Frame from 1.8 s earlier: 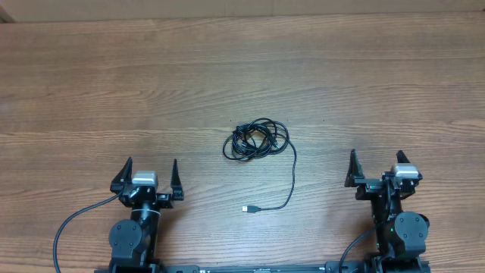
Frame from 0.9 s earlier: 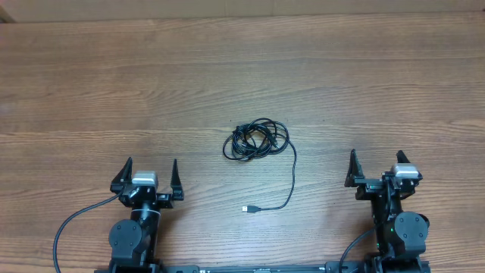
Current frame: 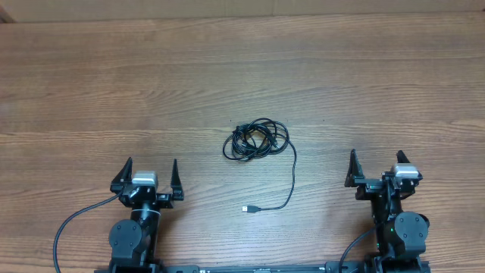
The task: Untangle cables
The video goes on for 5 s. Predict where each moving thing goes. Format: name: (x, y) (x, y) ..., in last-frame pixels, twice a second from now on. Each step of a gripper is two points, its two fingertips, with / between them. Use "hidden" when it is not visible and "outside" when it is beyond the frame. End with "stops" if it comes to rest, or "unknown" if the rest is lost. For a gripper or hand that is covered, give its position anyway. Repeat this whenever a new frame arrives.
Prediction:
robot's left gripper: (134, 159)/(175, 160) (134, 159)/(175, 160) (134, 159)/(175, 160) (142, 155)/(183, 162) (150, 157)/(190, 171) (169, 140)/(203, 158) (209, 136)/(236, 158) (215, 132)/(241, 156) (219, 127)/(243, 152) (225, 118)/(247, 142) (223, 125)/(241, 152)

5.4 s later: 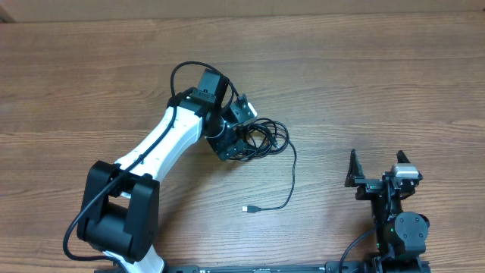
black cable bundle: (260, 146) (260, 146) (260, 146) (260, 146) (257, 147) (255, 147) (256, 148) (255, 151) (255, 152) (255, 146) (254, 138)
robot's left gripper: (221, 122)/(238, 149) (224, 121)/(242, 148) (226, 123)/(243, 150) (222, 119)/(243, 143) (224, 126)/(234, 137) (220, 123)/(239, 141) (228, 130)/(234, 136) (228, 135)/(235, 141) (232, 137)/(233, 138) (231, 125)/(231, 126) (229, 114)/(229, 114)

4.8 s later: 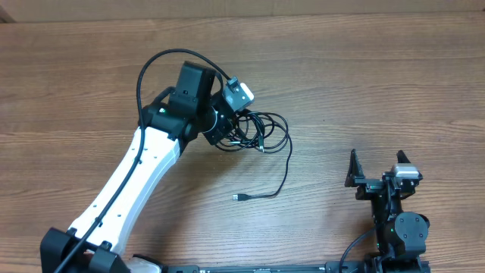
black cable bundle: (255, 139) (253, 136) (278, 143) (286, 155) (284, 154) (281, 154) (291, 157) (302, 149) (301, 146) (300, 148) (300, 151)
robot's left gripper: (229, 115)/(229, 116) (230, 104)/(231, 105) (259, 107)/(259, 108) (273, 118)/(273, 119) (277, 122)/(277, 124) (275, 119)/(275, 121) (284, 122)/(284, 123) (293, 108)/(293, 109) (294, 107)/(294, 108) (288, 118)/(288, 119) (289, 127)/(289, 128)
robot's right gripper: (355, 152)/(397, 152) (325, 165)/(362, 147) (311, 192)/(339, 155) (304, 225)/(310, 172) (308, 202)/(313, 168) (302, 159)/(308, 143) (296, 165)/(301, 146) stops

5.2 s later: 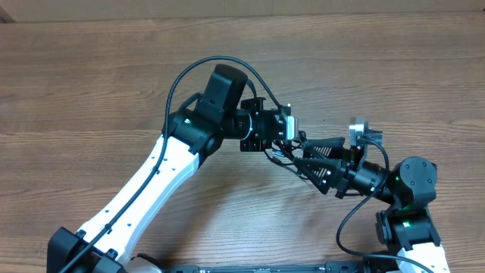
black cable bundle: (300, 152) (305, 160) (307, 151) (308, 142) (306, 138) (305, 137) (314, 144) (316, 141) (314, 142) (313, 140) (314, 136)
robot's left gripper: (289, 129)/(289, 130) (292, 134)/(292, 135) (293, 120)/(293, 121) (296, 107)/(296, 107) (290, 100)/(290, 100) (290, 101)/(290, 102) (311, 115)/(311, 116) (307, 120)/(307, 120) (300, 127)/(300, 127) (294, 121)/(294, 122) (302, 118)/(302, 119)
robot's right gripper: (296, 159)/(303, 143) (300, 145)/(313, 132) (299, 148)/(310, 132) (297, 152)/(306, 136) (297, 153)/(304, 138) (297, 155)/(303, 140) (296, 159)/(301, 144) (299, 147)/(307, 136) (318, 122)/(333, 118) (319, 118)/(333, 111) (309, 129)/(322, 119)

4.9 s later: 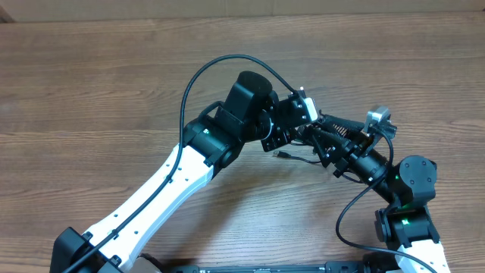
black cable bundle: (314, 136) (314, 136) (312, 131) (310, 134) (304, 137) (293, 134) (275, 126) (280, 130) (285, 133) (288, 133) (291, 134)
robot's left gripper: (301, 118)/(301, 118) (307, 114)/(307, 114) (316, 111)/(316, 111) (316, 124)/(316, 124) (314, 122)/(314, 122) (302, 118)/(302, 118) (281, 109)/(282, 109) (292, 116)/(292, 117) (302, 123)/(302, 123) (297, 133)/(297, 133) (310, 141)/(310, 142)
robot's right gripper: (310, 128)/(322, 118) (307, 133)/(319, 122) (305, 134)/(316, 124) (303, 135)/(313, 124) (308, 128)/(311, 124) (307, 128)/(310, 125) (299, 138)/(304, 130) (298, 133)/(307, 123) (302, 127)/(314, 120) (306, 126)/(319, 122) (317, 123)/(333, 124)

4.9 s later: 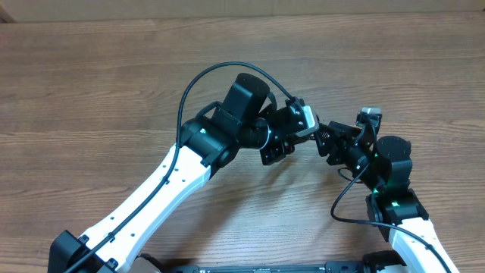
black cable bundle: (289, 133) (297, 140) (298, 148) (295, 145) (294, 143) (289, 150) (280, 156) (265, 140) (260, 137) stops
robot's left gripper: (307, 140)/(307, 140) (322, 148)/(322, 148) (321, 144)/(321, 144) (311, 140)/(311, 140) (307, 137)/(307, 137) (304, 113)/(309, 155) (269, 95)/(289, 128) (218, 95)/(250, 116) (212, 113)/(245, 131) (228, 107)/(258, 121) (231, 118)/(261, 128)
robot's right gripper: (316, 124)/(330, 124) (321, 123)/(337, 124) (322, 123)/(338, 124) (309, 120)/(327, 116) (299, 127)/(315, 115) (298, 129)/(313, 116) (297, 132)/(312, 122) (302, 126)/(325, 122) (304, 128)/(329, 127) (304, 139)/(328, 142) (303, 143)/(327, 148)

